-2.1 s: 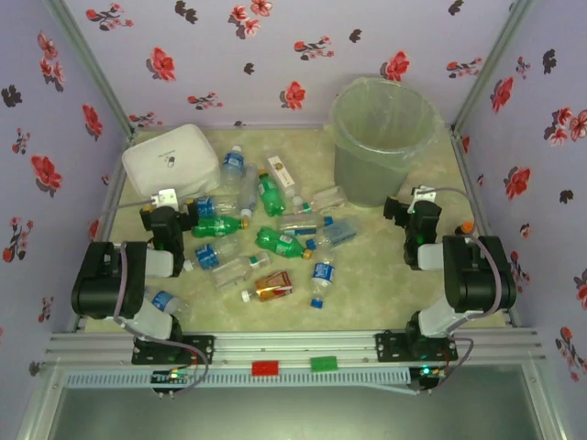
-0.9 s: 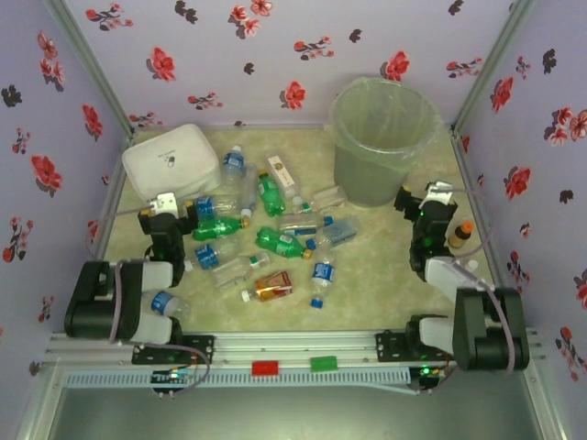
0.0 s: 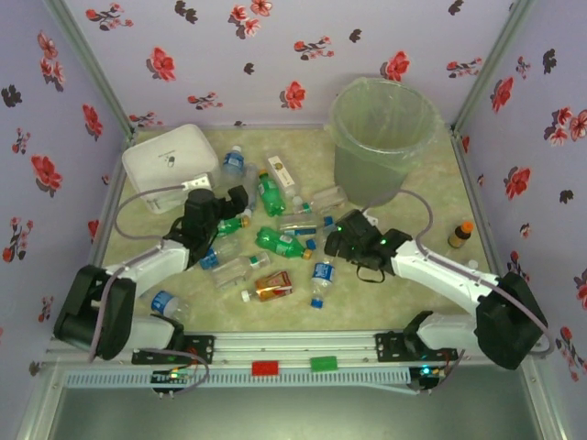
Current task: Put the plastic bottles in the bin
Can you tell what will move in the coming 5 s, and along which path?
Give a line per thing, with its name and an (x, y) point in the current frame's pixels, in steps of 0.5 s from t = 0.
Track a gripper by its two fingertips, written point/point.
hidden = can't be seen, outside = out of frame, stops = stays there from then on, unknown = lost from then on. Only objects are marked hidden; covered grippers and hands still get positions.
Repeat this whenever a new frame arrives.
water bottle with blue label and blue cap: (322, 279) (325, 279) (328, 261) (336, 167) (370, 96) (372, 114) hidden hidden hidden hidden hidden
water bottle with blue label and blue cap: (166, 303) (166, 303) (166, 303) (166, 303) (166, 303) (166, 303) (166, 303) (166, 303) (166, 303) (169, 301) (175, 295)
robot's left gripper: (211, 198)/(239, 189) (215, 192)/(242, 183) (206, 193)/(234, 184) (168, 189)/(192, 171) (187, 200)/(211, 185) (196, 203)/(219, 189) (200, 201)/(223, 188) (197, 210)/(223, 197) (154, 271)/(180, 245) (146, 301)/(171, 274) (156, 294)/(172, 274)
robot's right gripper: (334, 246)/(362, 255) (318, 266)/(345, 271) (319, 262)/(336, 265) (321, 140)/(337, 141) (370, 68)/(387, 73) (365, 109)/(383, 112) (360, 102)/(394, 107) (316, 135)/(352, 129) (279, 204)/(309, 195) stops

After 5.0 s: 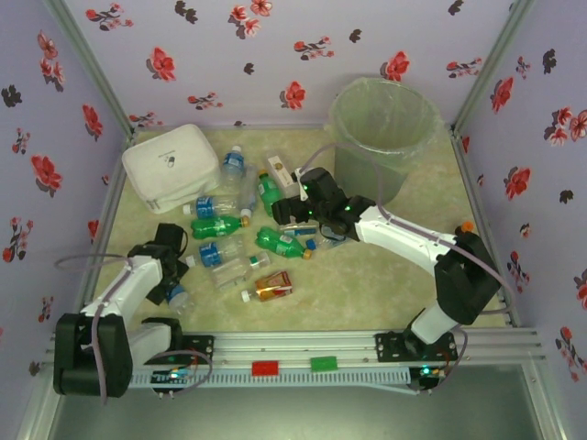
water bottle with blue label and blue cap: (175, 295) (179, 278) (195, 221) (232, 186) (241, 188) (280, 161) (327, 126) (373, 91) (379, 111) (375, 136) hidden
robot's left gripper: (156, 294)/(172, 274) (155, 281)/(165, 268) (177, 201)/(187, 190) (219, 172)/(227, 163) (230, 177)/(236, 167) (229, 183)/(243, 161) (200, 187)/(216, 166) (237, 190)/(263, 179) (239, 200)/(266, 192) stops
robot's right gripper: (278, 208)/(308, 199) (277, 207)/(307, 198) (252, 205)/(275, 196) (241, 206)/(260, 200) (239, 207)/(253, 203) (244, 204)/(253, 202) (289, 164)/(303, 161) (366, 109)/(386, 108) (374, 118)/(393, 117) (366, 127)/(397, 127) (355, 116)/(393, 116)

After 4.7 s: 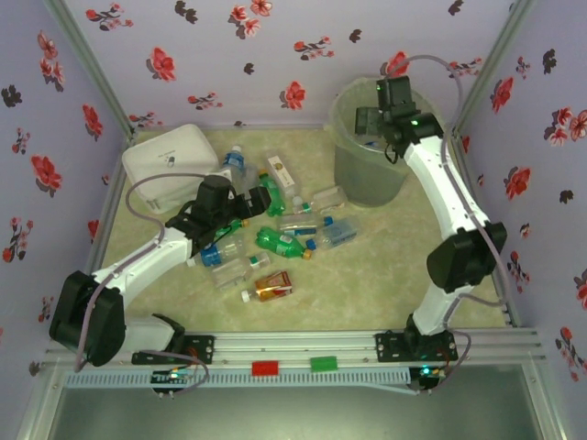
bottle with red and gold label: (271, 287) (271, 287) (271, 287) (271, 285) (274, 277) (278, 268) (276, 237) (272, 190) (278, 188) (279, 187) (307, 163)
robot's left gripper: (238, 203)/(265, 194) (236, 202)/(265, 197) (253, 244)/(281, 253) (260, 275)/(286, 291) (257, 286)/(279, 301) (260, 291)/(274, 300) (266, 229)/(282, 233) (272, 197)/(285, 199) (283, 194)/(294, 196) (282, 195)/(295, 197) (251, 191)/(273, 190)
robot's right gripper: (367, 119)/(403, 121) (327, 143)/(363, 137) (304, 180)/(336, 175) (326, 179)/(361, 174) (324, 179)/(359, 174) (320, 180)/(354, 175) (307, 172)/(338, 168) (285, 169)/(307, 164) (275, 175)/(293, 172) (275, 174)/(284, 173) (307, 145)/(319, 145)

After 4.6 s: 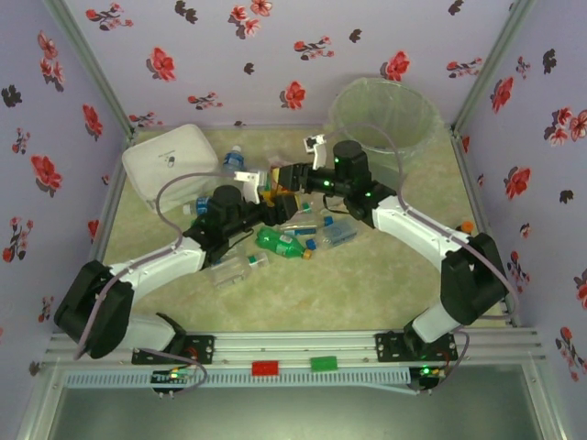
bottle with red and gold label: (279, 187) (314, 157) (349, 128) (372, 123) (370, 140) hidden hidden hidden hidden hidden hidden
clear bottle with pale blue label: (335, 235) (335, 235) (335, 235) (335, 235) (335, 235) (335, 235) (335, 235) (335, 235) (335, 235) (338, 236) (346, 187)
robot's left gripper: (281, 195)/(298, 197) (233, 192)/(257, 186) (207, 209)/(231, 195) (214, 213)/(237, 199) (216, 211)/(240, 197) (194, 215)/(220, 200) (198, 208)/(223, 193) (216, 205)/(240, 191) (215, 211)/(239, 197) stops
robot's right gripper: (276, 173)/(285, 172) (319, 127)/(332, 128) (368, 80)/(386, 82) (365, 114)/(382, 115) (356, 117)/(385, 121) (353, 97)/(389, 101) (317, 169)/(351, 171) (332, 211)/(359, 229) (327, 216)/(347, 238) (331, 226)/(347, 243) (332, 223)/(345, 235)

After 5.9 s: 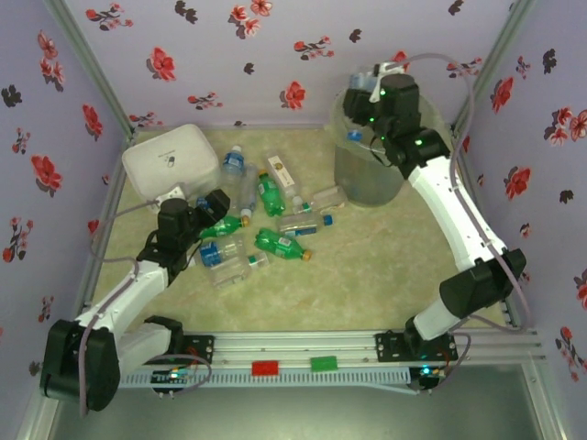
clear bottle with pale blue label: (360, 101) (368, 119) (369, 138) hidden hidden hidden hidden hidden hidden hidden hidden
green bottle with yellow cap: (281, 245) (281, 245) (281, 245) (281, 245) (281, 245) (281, 245) (281, 245) (280, 242) (276, 226) (279, 195) (319, 112)
robot's left gripper: (201, 211)/(222, 194) (199, 215)/(220, 198) (199, 216)/(221, 199) (201, 216)/(224, 199) (203, 211)/(225, 195) (204, 209)/(226, 192) (202, 207)/(223, 190) (200, 210)/(222, 193) (199, 209)/(222, 193) (199, 209)/(222, 193) (209, 205)/(235, 194)
robot's right gripper: (350, 96)/(367, 98) (371, 107)/(386, 110) (363, 123)/(385, 129) (359, 97)/(393, 105) (293, 184)/(322, 175) (278, 249)/(299, 231) (280, 255)/(295, 236) (279, 259)/(293, 240) (280, 256)/(290, 242) (275, 212)/(288, 200) (311, 118)/(331, 112)

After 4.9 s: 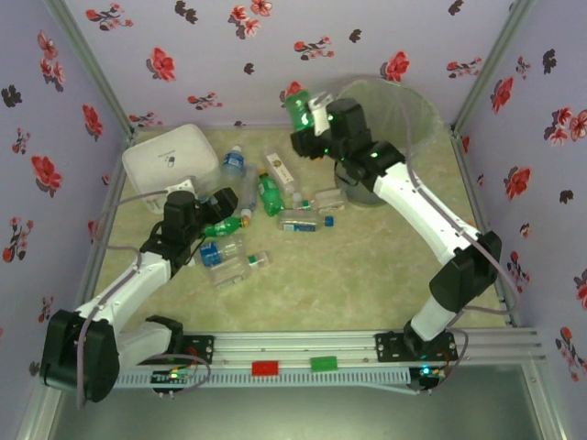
green bottle with yellow cap: (304, 120) (379, 79) (379, 110) hidden hidden (371, 142) stops
clear bottle with green neck band: (238, 270) (238, 270) (238, 270) (238, 270) (238, 270) (238, 270) (240, 273) (240, 273) (251, 235) (265, 199) (274, 187)
robot's left gripper: (206, 206)/(231, 193) (222, 207)/(250, 199) (235, 206)/(263, 201) (237, 207)/(266, 203) (219, 216)/(250, 213) (210, 259)/(241, 255) (222, 271)/(254, 272) (227, 281)/(255, 285) (242, 265)/(257, 268) (263, 201)/(277, 204) (276, 200)/(289, 204)
robot's right gripper: (297, 135)/(316, 128) (367, 92)/(389, 92) (370, 122)/(390, 122) (364, 121)/(398, 124) (326, 123)/(362, 121) (287, 182)/(317, 178) (284, 183)/(313, 180) (281, 184)/(310, 181) (282, 181)/(311, 178) (276, 175)/(298, 173) (268, 172)/(279, 171)

